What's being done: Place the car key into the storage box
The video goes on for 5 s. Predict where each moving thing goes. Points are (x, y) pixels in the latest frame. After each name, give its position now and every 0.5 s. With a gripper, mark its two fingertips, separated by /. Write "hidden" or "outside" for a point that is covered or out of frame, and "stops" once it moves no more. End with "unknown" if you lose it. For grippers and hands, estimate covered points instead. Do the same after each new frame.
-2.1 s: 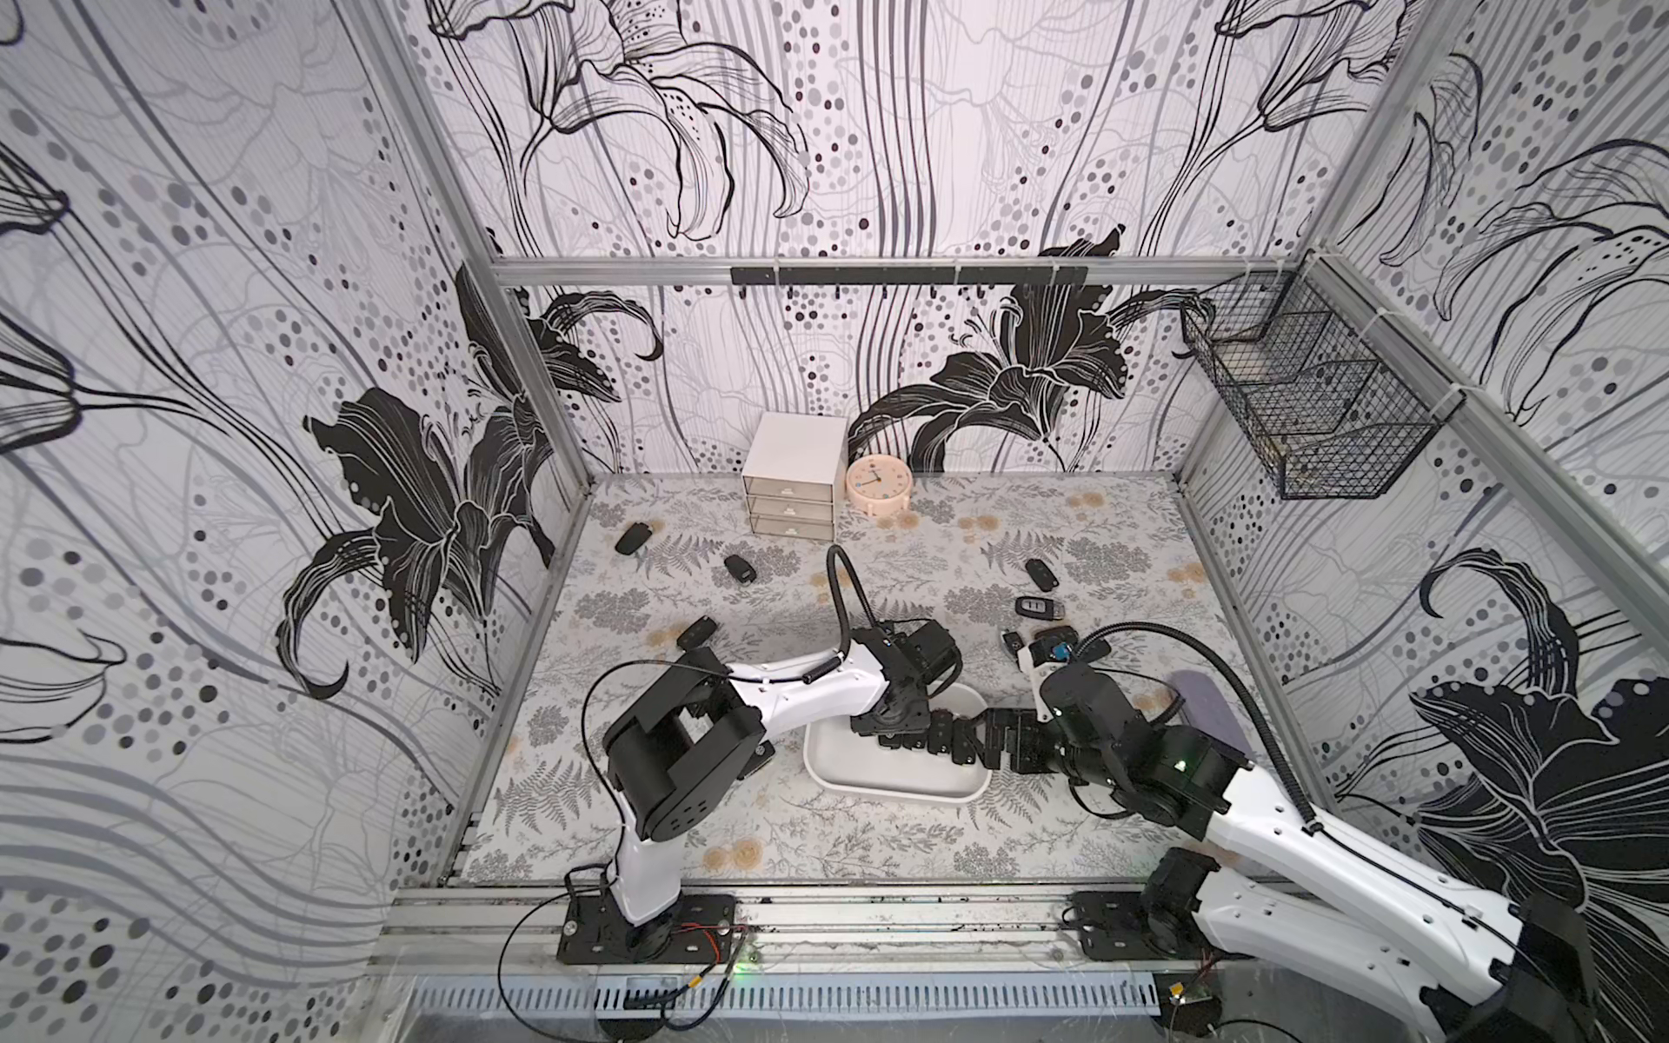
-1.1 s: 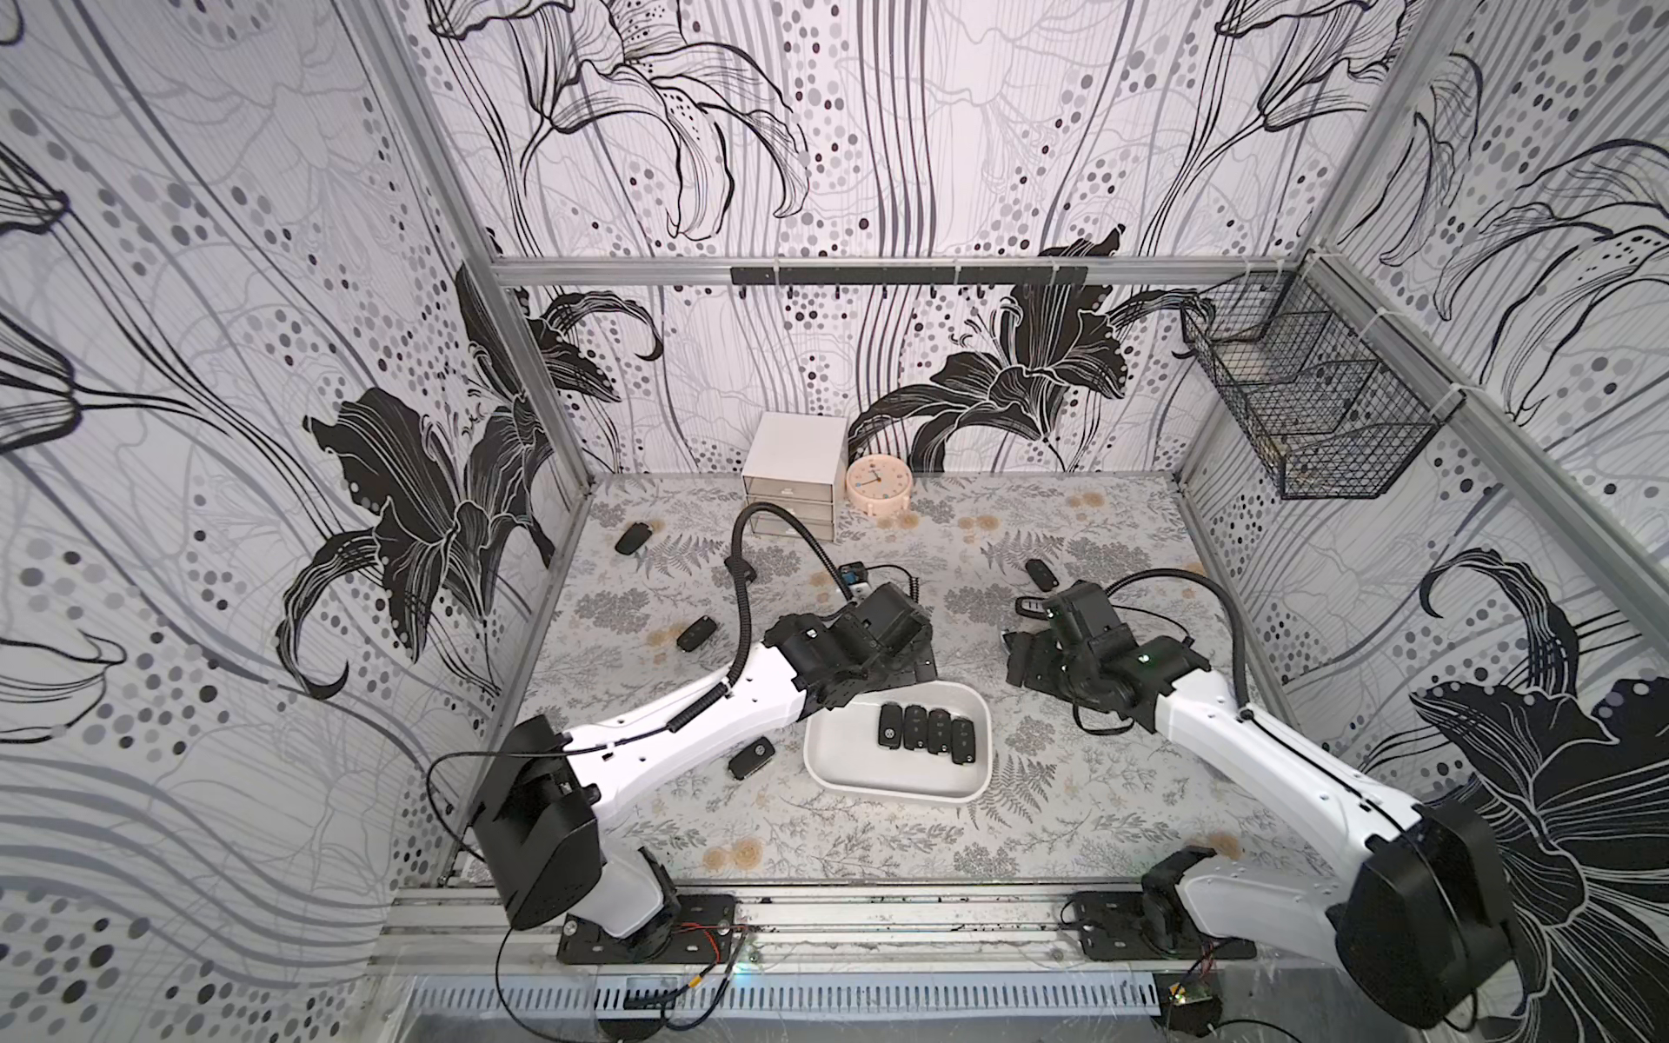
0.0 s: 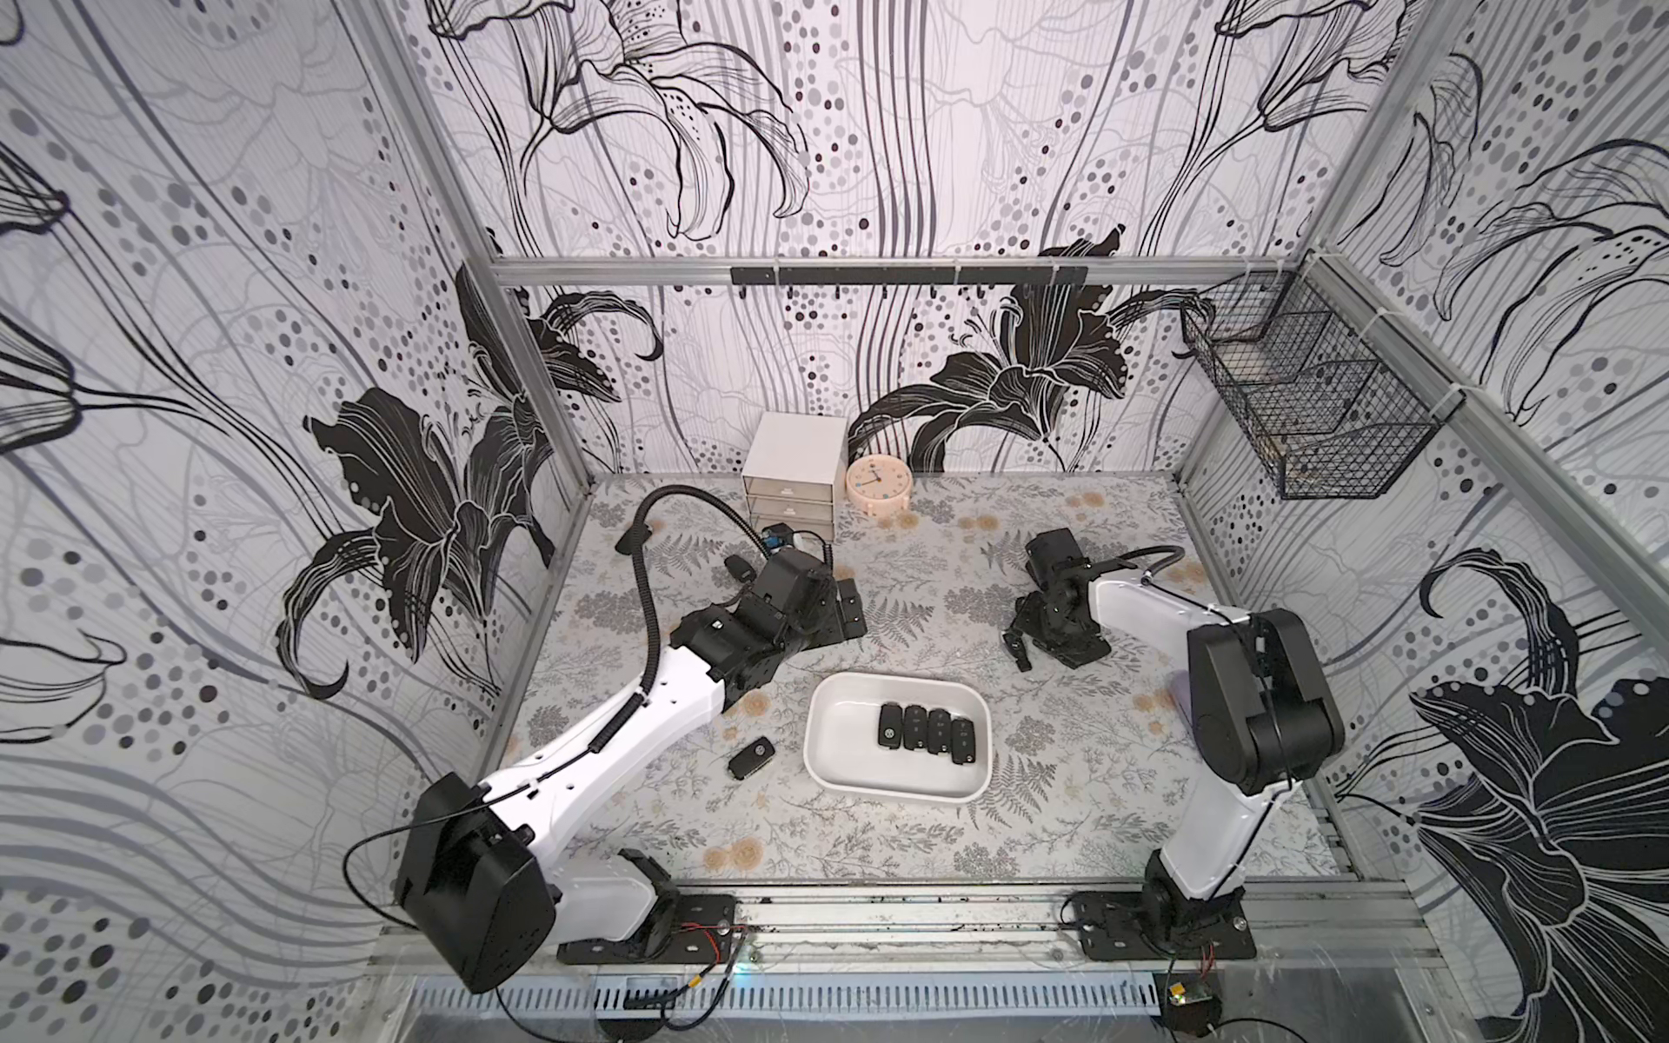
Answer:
black car key: hidden (1051, 628) (1055, 628) (1061, 628) (1043, 623) hidden hidden hidden hidden (861, 722) (861, 722)
left gripper: (829, 644)/(866, 628) (816, 640)/(851, 625) (808, 643)/(842, 628) (804, 651)/(838, 635) (806, 661)/(840, 644) (793, 675)/(827, 657) (778, 691)/(811, 673) (771, 702)/(802, 684) stops
right gripper: (1014, 623)/(1075, 662) (1024, 619)/(1071, 651) (1033, 618)/(1073, 647) (1042, 618)/(1079, 647) (995, 628)/(1030, 653) (910, 673)/(940, 696) (855, 706)/(890, 724) (844, 715)/(881, 731) (842, 717)/(879, 733) (839, 720)/(879, 733) (825, 720)/(878, 730)

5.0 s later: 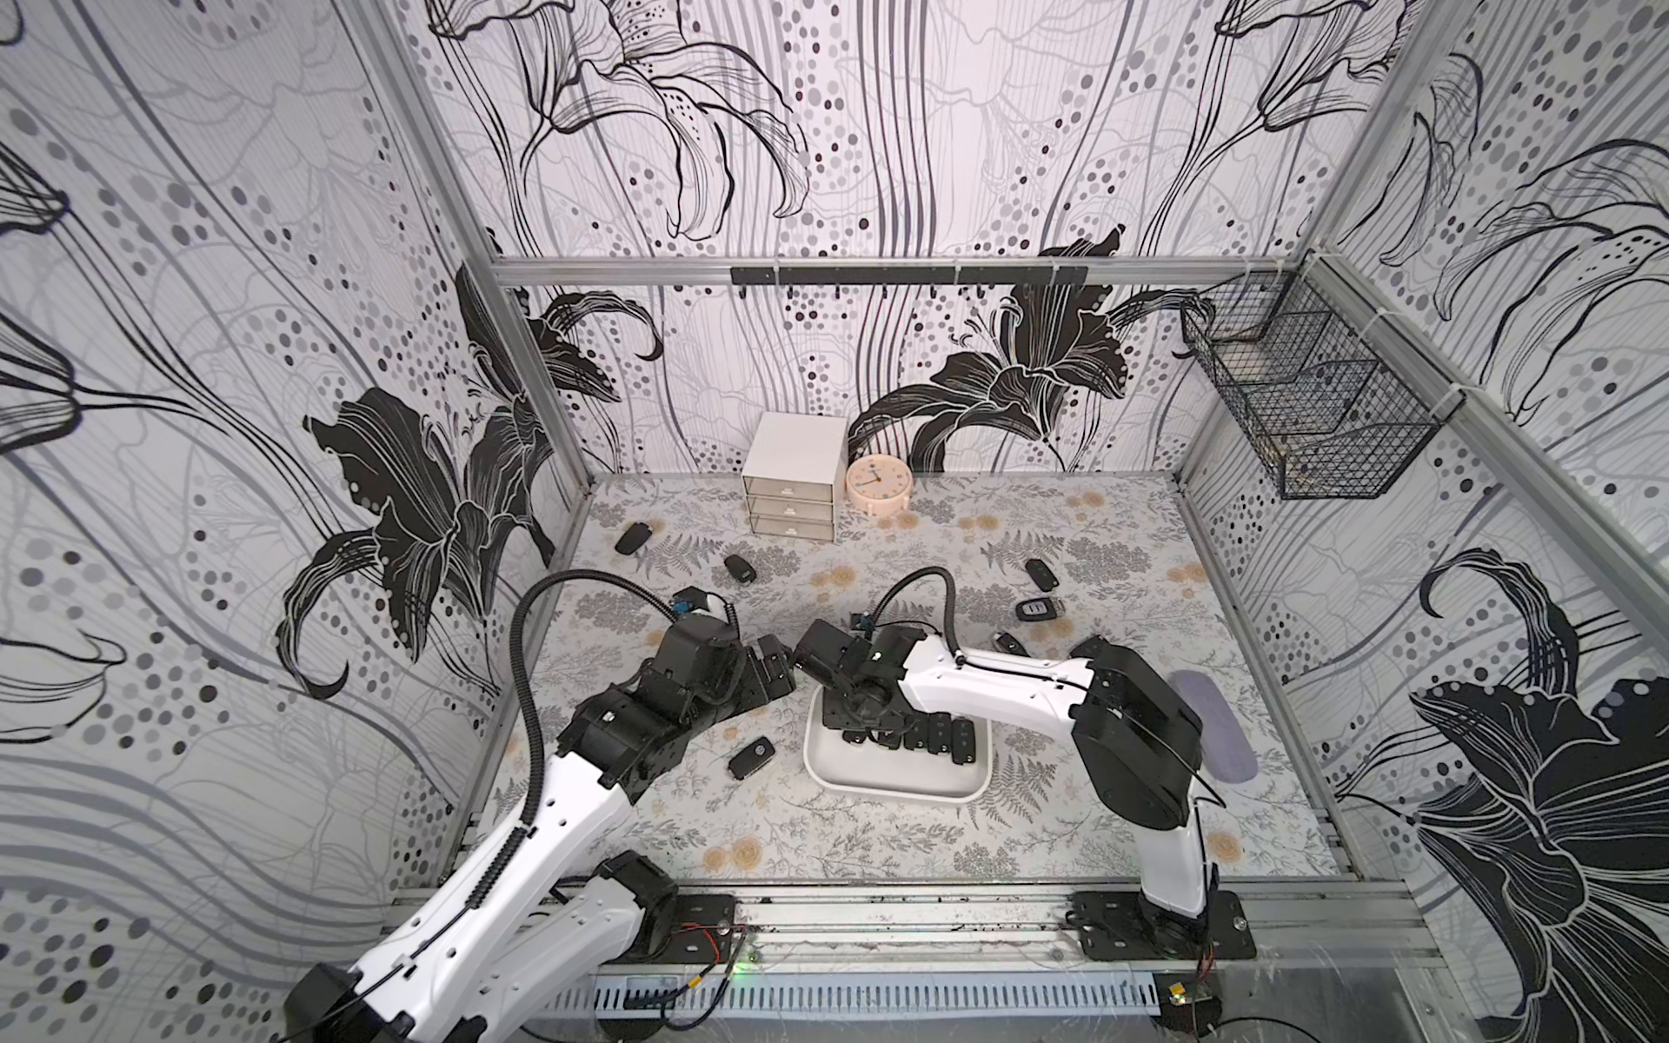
left gripper: (764, 704)/(795, 686) (760, 708)/(791, 690) (754, 714)/(785, 696) (754, 714)/(785, 696) (749, 739)/(785, 718) (741, 774)/(785, 748) (713, 796)/(790, 771) (709, 787)/(790, 762) (714, 773)/(782, 755) (717, 770)/(767, 762) (746, 741)/(788, 738)
right gripper: (827, 720)/(879, 730) (821, 724)/(875, 733) (821, 727)/(874, 738) (821, 727)/(874, 738) (834, 707)/(873, 733) (847, 678)/(863, 733) (863, 681)/(878, 731) (874, 679)/(888, 729) (871, 680)/(888, 728) (867, 683)/(885, 730) (887, 683)/(905, 728)

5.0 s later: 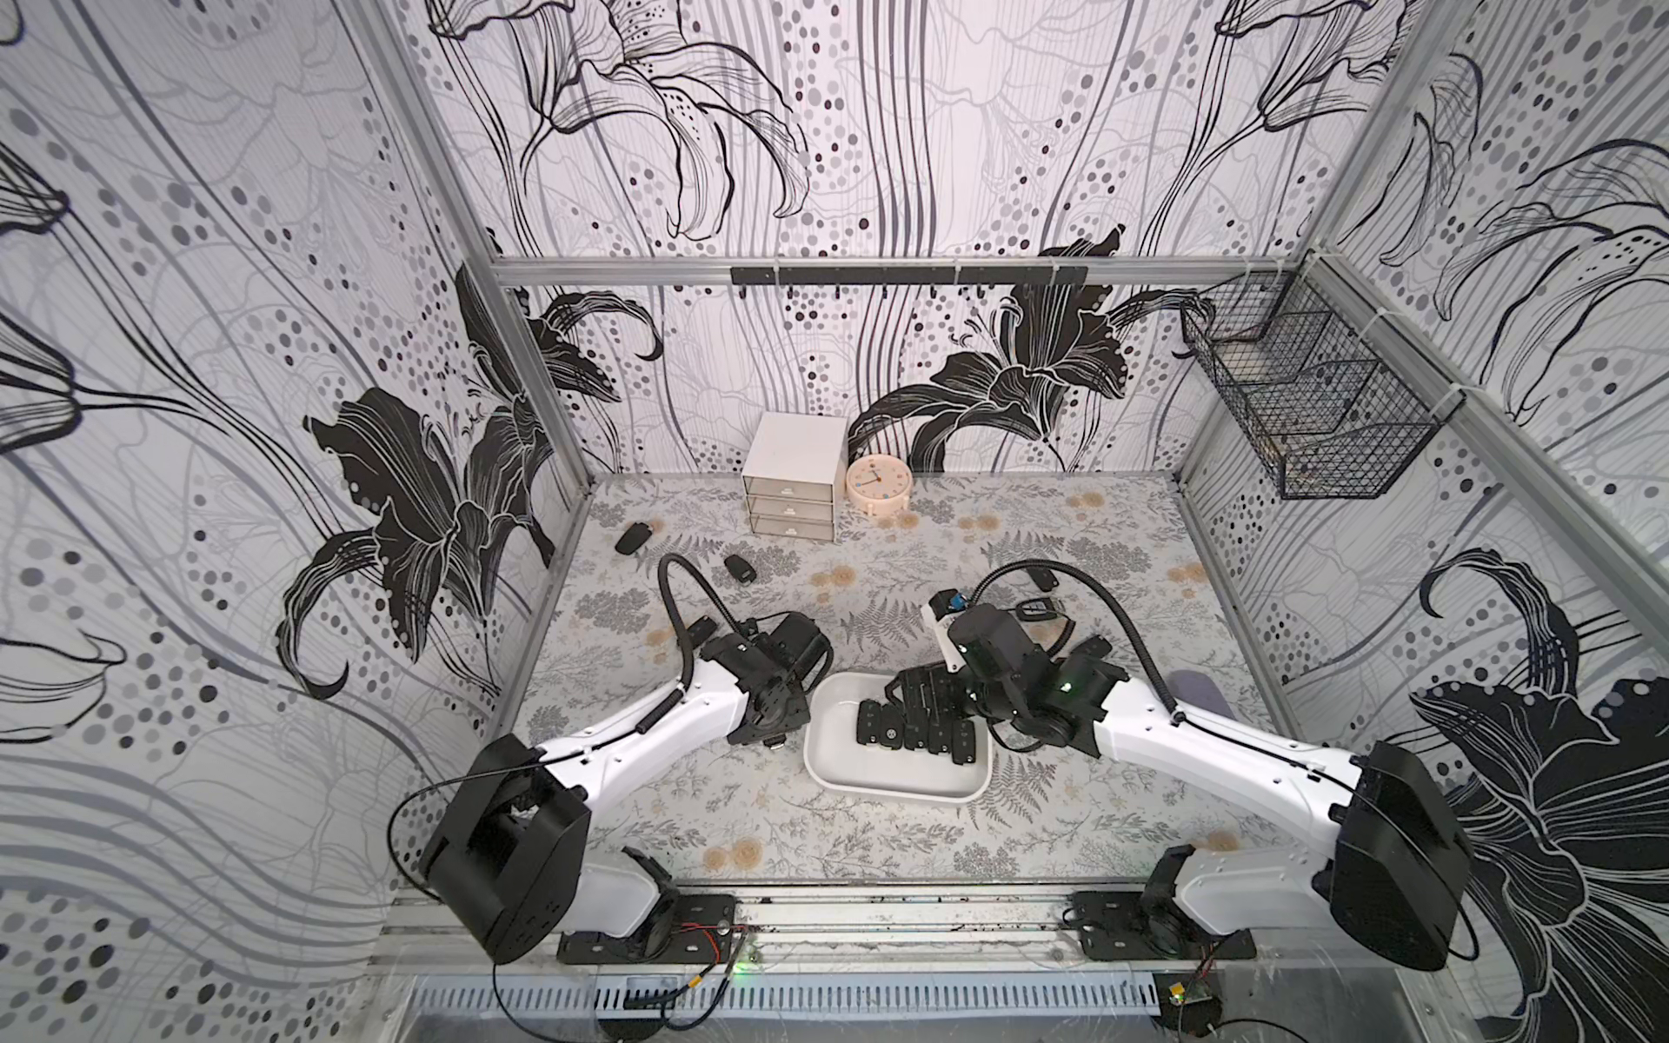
left gripper: (746, 741)/(788, 738) (811, 714)/(850, 712) (837, 722)/(876, 722) (836, 725)/(875, 726) (832, 724)/(871, 726) (830, 722)/(869, 725) (831, 722)/(870, 725) (827, 722)/(871, 725) (822, 720)/(879, 722) (836, 697)/(902, 694) (860, 662)/(917, 653)
right gripper: (887, 683)/(905, 727) (907, 681)/(921, 727) (918, 681)/(928, 727) (921, 681)/(931, 727) (921, 681)/(931, 727) (921, 681)/(931, 727) (921, 681)/(931, 727) (920, 681)/(930, 728) (918, 683)/(929, 730) (940, 669)/(951, 715) (988, 633)/(991, 677)

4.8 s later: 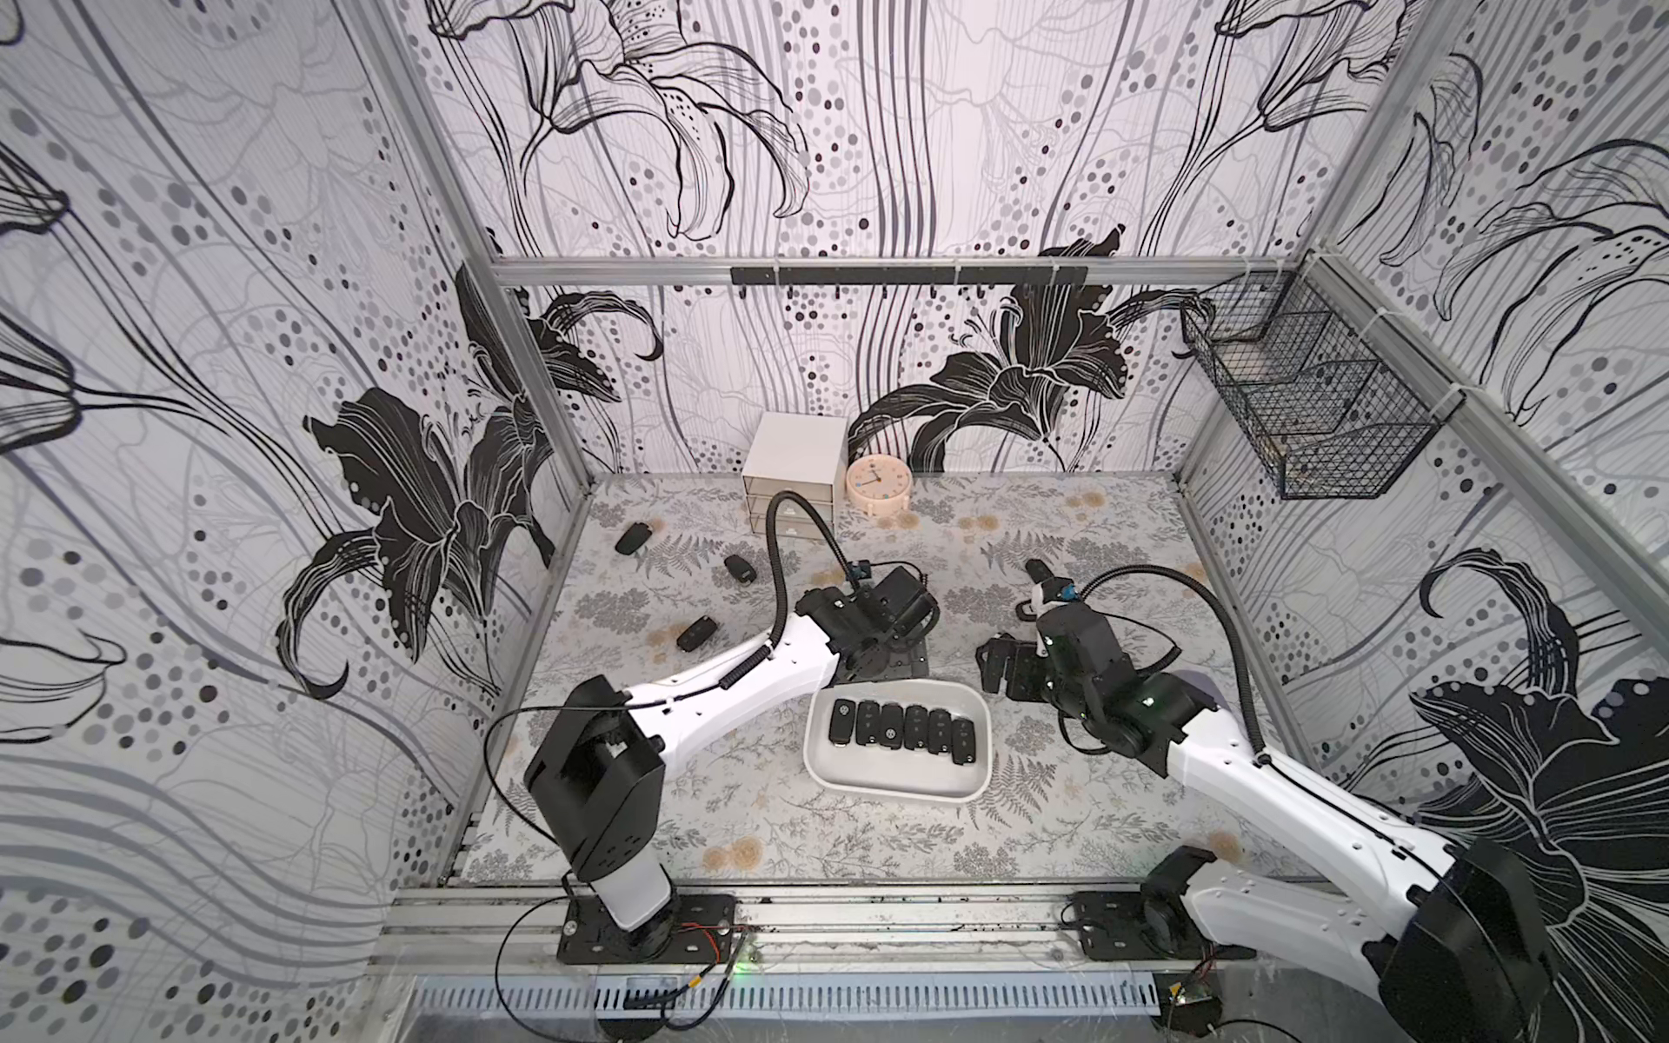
left gripper: (861, 678)/(923, 670) (858, 631)/(905, 618) (832, 618)/(874, 608) (827, 602)/(868, 591) (827, 603)/(868, 590) (827, 605)/(866, 592) (820, 615)/(860, 600) (815, 637)/(852, 621) (809, 646)/(846, 628) stops
right gripper: (978, 647)/(986, 691) (1009, 605)/(1001, 649) (1001, 589)/(1043, 628) (1006, 586)/(1065, 629) (1014, 584)/(1066, 622) (1023, 595)/(1064, 627) (1025, 601)/(1064, 628) (985, 607)/(1004, 643) (948, 672)/(974, 707) (933, 749)/(968, 779) (923, 772)/(959, 801)

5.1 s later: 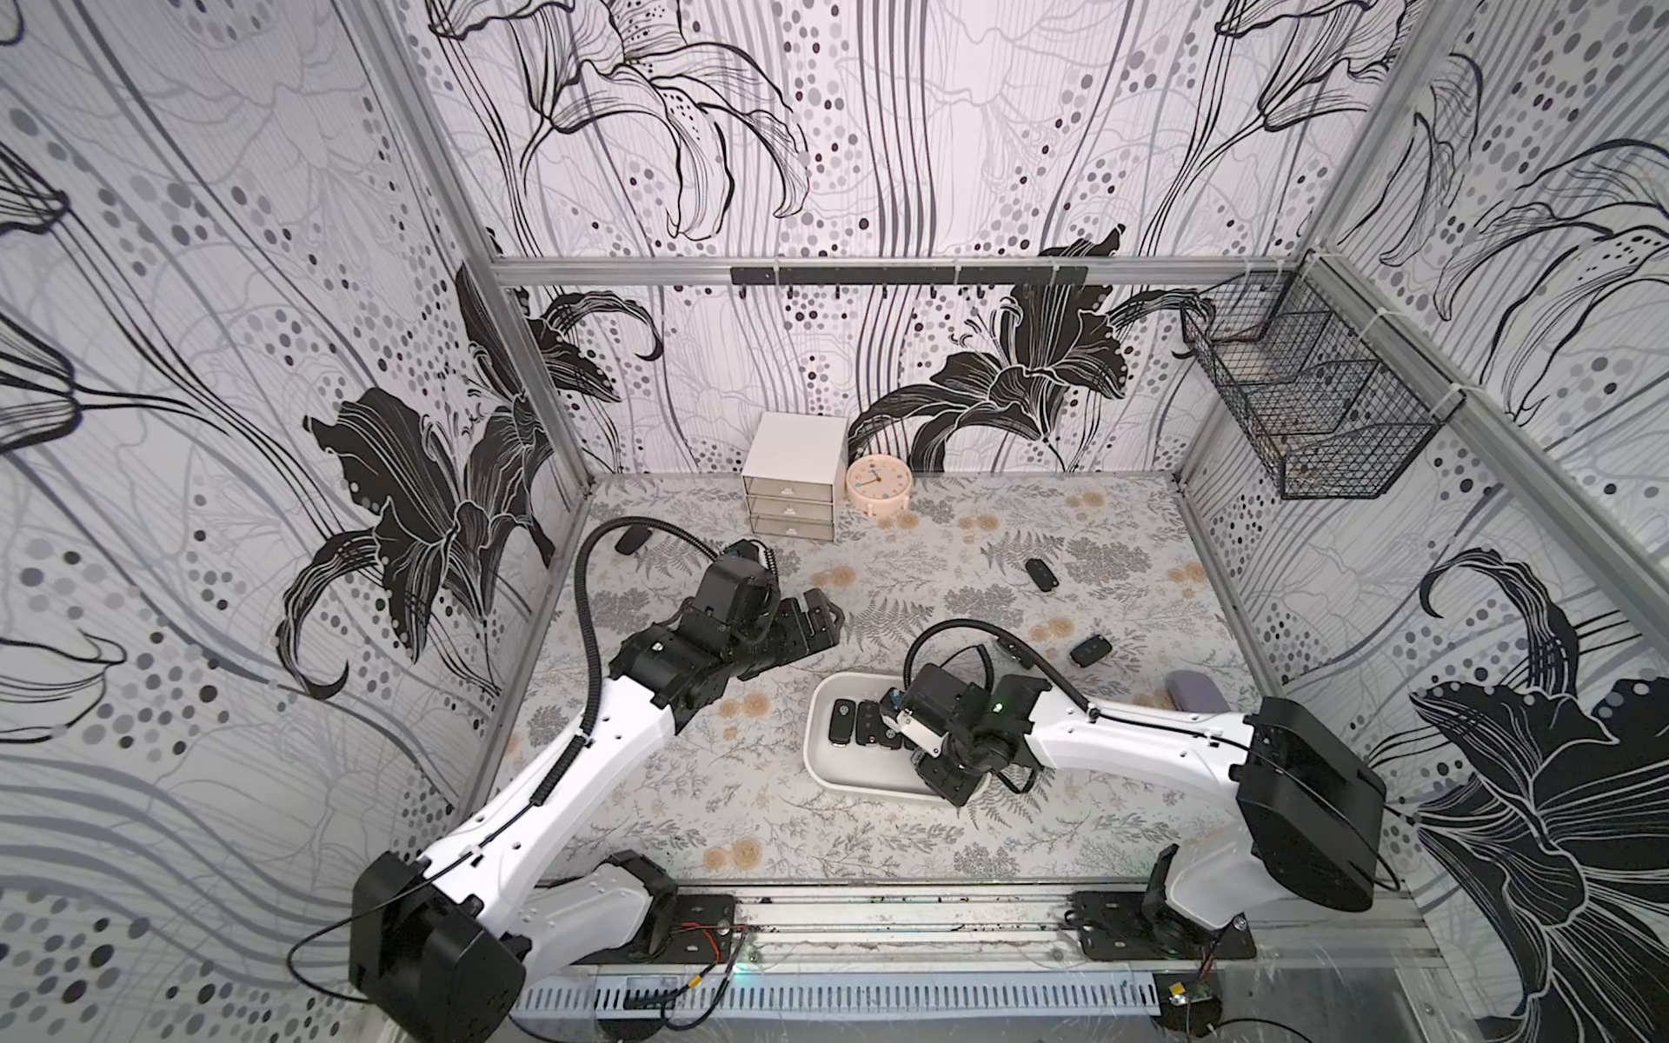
left gripper: (803, 657)/(840, 639) (801, 660)/(837, 641) (797, 657)/(833, 639) (776, 646)/(810, 628) (758, 621)/(791, 602) (767, 586)/(798, 565) (766, 558)/(797, 538) (712, 546)/(741, 518) (658, 534)/(684, 497) (642, 529)/(664, 490) (634, 514)/(660, 477)
right gripper: (921, 774)/(957, 803) (917, 774)/(957, 803) (908, 763)/(950, 795) (886, 705)/(912, 752) (887, 653)/(906, 702) (922, 605)/(932, 649) (925, 594)/(935, 635) stops

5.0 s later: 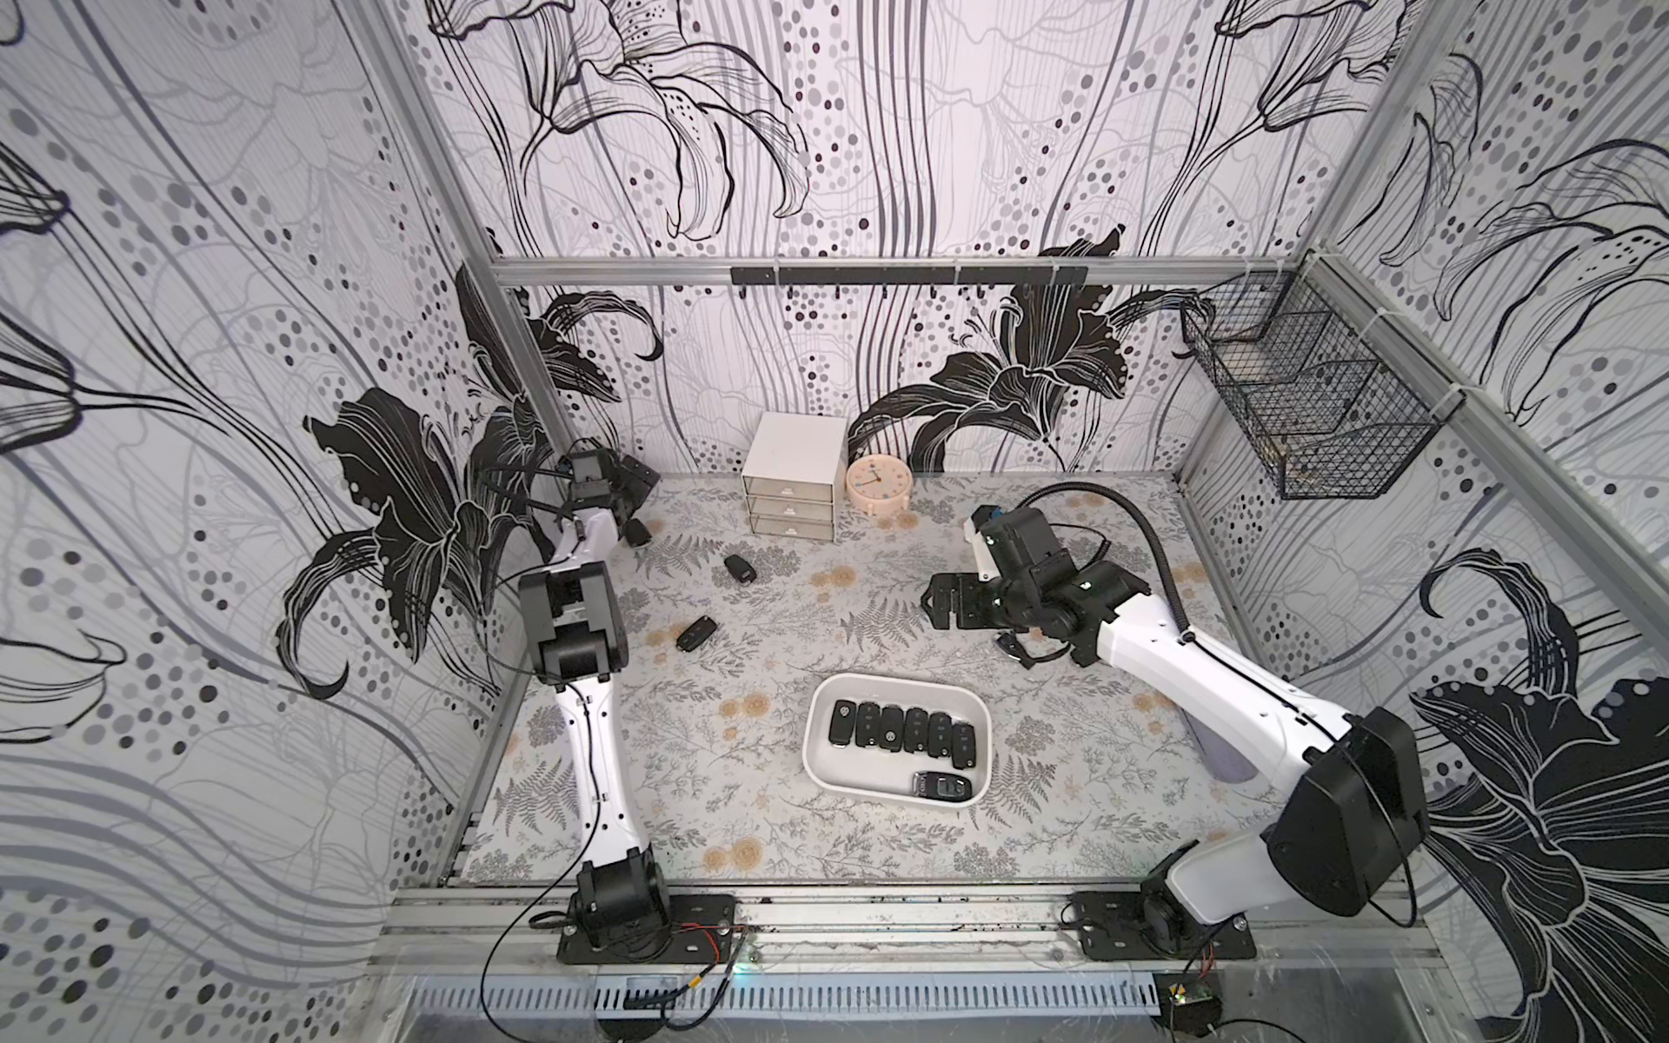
plain black car key: (634, 532) (647, 540) (681, 548) (690, 546) (719, 568) (757, 600) (780, 598) (785, 592) (795, 595) stops
left gripper: (634, 514)/(660, 477) (636, 529)/(662, 488) (670, 550)/(696, 514) (685, 535)/(713, 499) (720, 553)/(752, 515) (773, 592)/(806, 559) (792, 593)/(822, 568) (775, 574)/(803, 548) (793, 592)/(824, 574) (806, 602)/(842, 589) (803, 605)/(842, 602)
right gripper: (923, 587)/(934, 628) (921, 589)/(931, 631) (910, 589)/(923, 628) (916, 591)/(927, 632) (916, 596)/(927, 637) (909, 605)/(924, 646) (916, 616)/(932, 658) stops

